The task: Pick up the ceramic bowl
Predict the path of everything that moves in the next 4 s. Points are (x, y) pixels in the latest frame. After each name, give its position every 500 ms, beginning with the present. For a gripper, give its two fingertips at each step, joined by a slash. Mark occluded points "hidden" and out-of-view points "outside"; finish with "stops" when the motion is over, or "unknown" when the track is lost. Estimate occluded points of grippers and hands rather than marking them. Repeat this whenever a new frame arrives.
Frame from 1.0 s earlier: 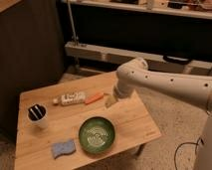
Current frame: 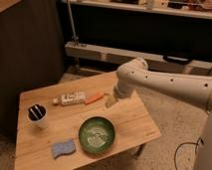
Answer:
green ceramic bowl: (97, 135) (97, 135) (97, 135) (97, 135) (97, 135) (94, 138) (94, 138) (94, 138) (95, 140)
robot's right gripper: (107, 104)/(126, 95) (107, 104)/(126, 95) (107, 105)/(126, 95) (103, 114)/(120, 104) (104, 126)/(116, 118) (103, 129)/(112, 123) (105, 132)/(114, 125) (106, 130)/(110, 128) (108, 127)/(109, 126)

